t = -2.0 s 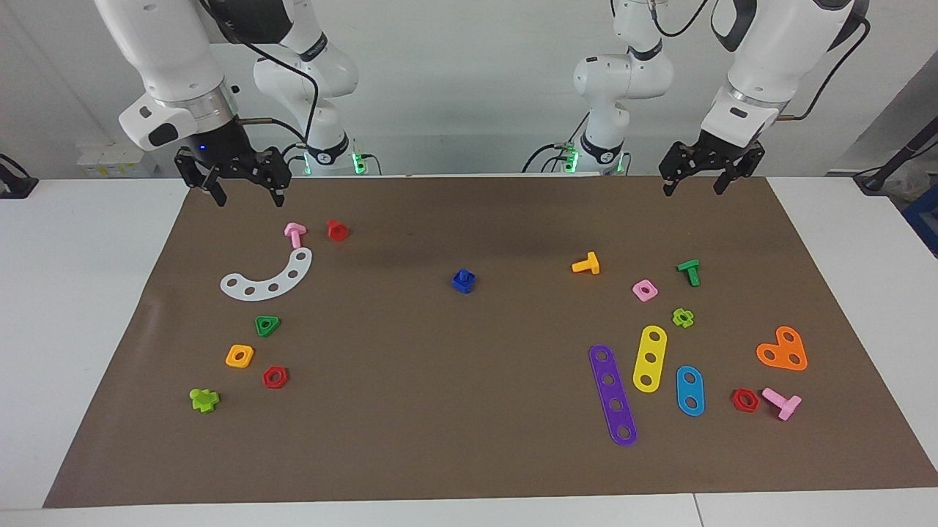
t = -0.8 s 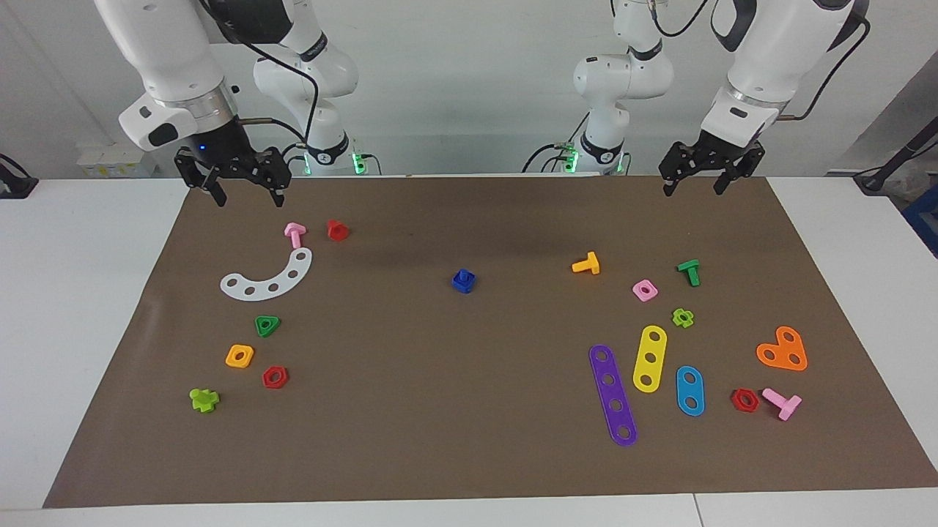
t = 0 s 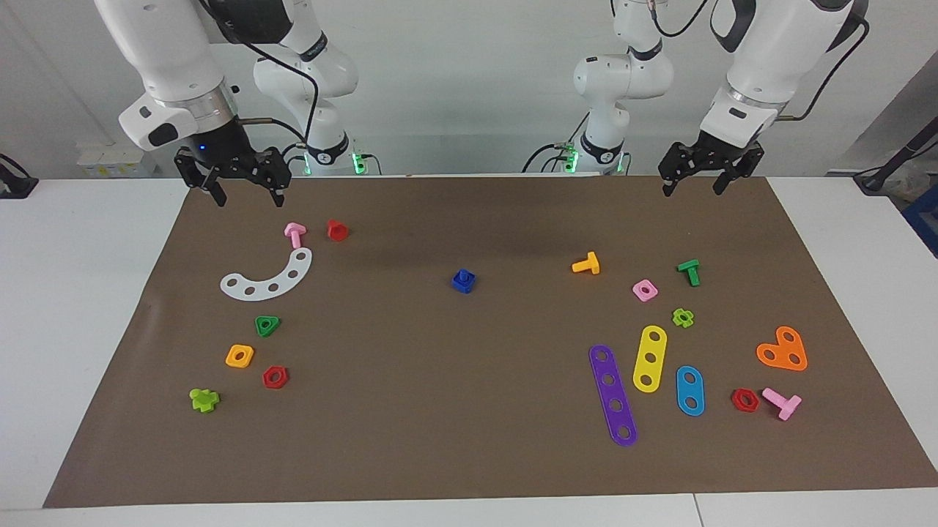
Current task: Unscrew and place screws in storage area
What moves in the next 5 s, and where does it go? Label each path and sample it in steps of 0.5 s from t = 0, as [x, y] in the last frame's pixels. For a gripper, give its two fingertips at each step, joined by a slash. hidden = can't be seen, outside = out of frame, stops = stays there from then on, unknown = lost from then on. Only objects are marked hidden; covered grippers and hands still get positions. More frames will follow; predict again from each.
robot's left gripper: [670, 192]/[717, 189] [656, 191]/[704, 190] [607, 187]/[654, 188] [574, 192]/[620, 196] [543, 199]/[587, 202] [507, 215]/[550, 217] [487, 229]/[529, 231] [474, 236]/[515, 238] [463, 249]/[504, 251] [454, 263]/[493, 265] [450, 271]/[489, 277]

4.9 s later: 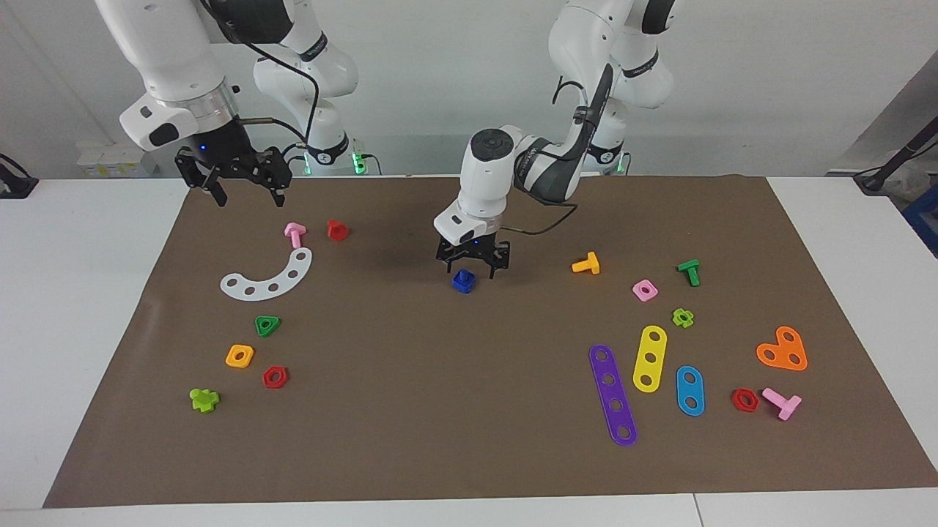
blue square nut: [463, 278] [463, 278] [463, 278] [463, 278] [463, 278] [463, 278] [463, 278] [463, 276] [463, 274] [463, 270] [487, 277]
robot's left gripper: [450, 271]/[489, 276] [443, 269]/[481, 278] [442, 267]/[477, 280] [445, 270]/[479, 283] [448, 271]/[479, 284] [450, 273]/[477, 284] [454, 276]/[472, 283] [455, 276]/[472, 283] [455, 274]/[472, 281] [454, 268]/[472, 275] [473, 273]/[492, 279]
robot's right gripper: [225, 202]/[278, 202] [225, 202]/[278, 202] [225, 202]/[278, 202] [225, 202]/[278, 202] [225, 202]/[278, 202] [225, 202]/[279, 202] [225, 202]/[279, 202] [225, 202]/[279, 202] [231, 202]/[284, 202] [239, 205]/[293, 204] [265, 224]/[317, 221]

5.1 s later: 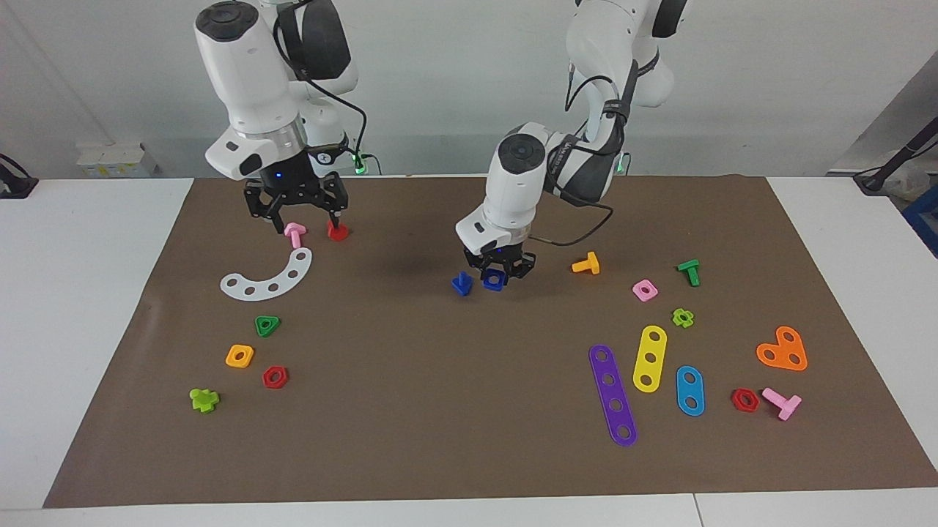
blue square nut: [494, 280] [550, 287] [585, 297] [600, 303] stops
blue triangular-head screw: [462, 284] [462, 284] [462, 284] [462, 284] [462, 284] [464, 283] [440, 292] [366, 311] [324, 319] [312, 325] [312, 325]
robot's left gripper: [484, 277]/[504, 282] [552, 286]/[573, 287] [577, 299]/[597, 299] [593, 302]/[612, 302] [592, 302]/[611, 302] [587, 300]/[618, 300] [591, 301]/[611, 301] [597, 301]/[604, 301] [595, 301]/[605, 301] [594, 300]/[604, 300] [586, 299]/[609, 299]
robot's right gripper: [283, 229]/[334, 225] [334, 241]/[380, 236] [395, 279]/[436, 274] [447, 282]/[484, 277] [457, 281]/[483, 277] [461, 281]/[472, 280] [447, 289]/[455, 288] [350, 310]/[359, 309] [314, 316]/[323, 315] [304, 321]/[315, 321] [280, 318]/[322, 318]

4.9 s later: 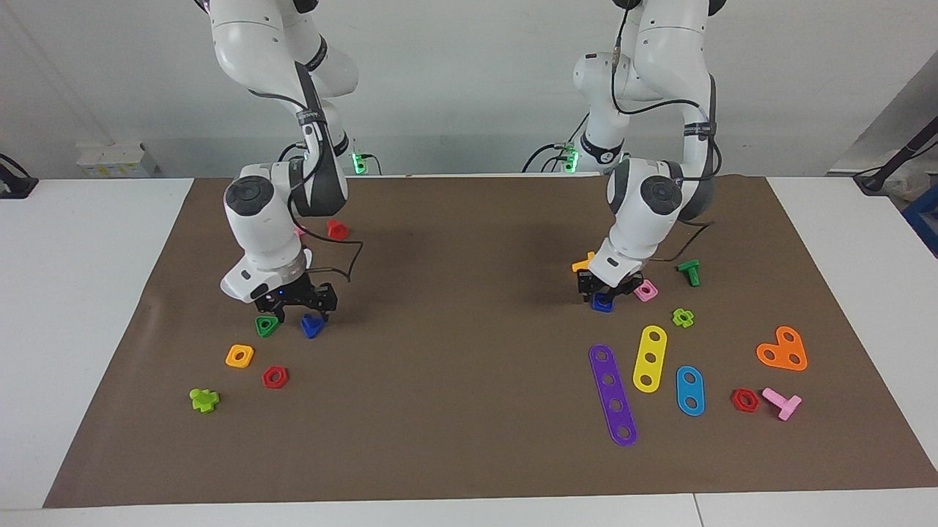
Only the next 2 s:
robot's left gripper: [588, 299]/[608, 300] [583, 293]/[621, 293] [600, 259]/[641, 259] [639, 225]/[679, 222] [675, 203]/[717, 198]
robot's right gripper: [284, 319]/[323, 319] [258, 285]/[305, 285] [210, 220]/[264, 222] [217, 204]/[270, 206] [228, 201]/[281, 202]

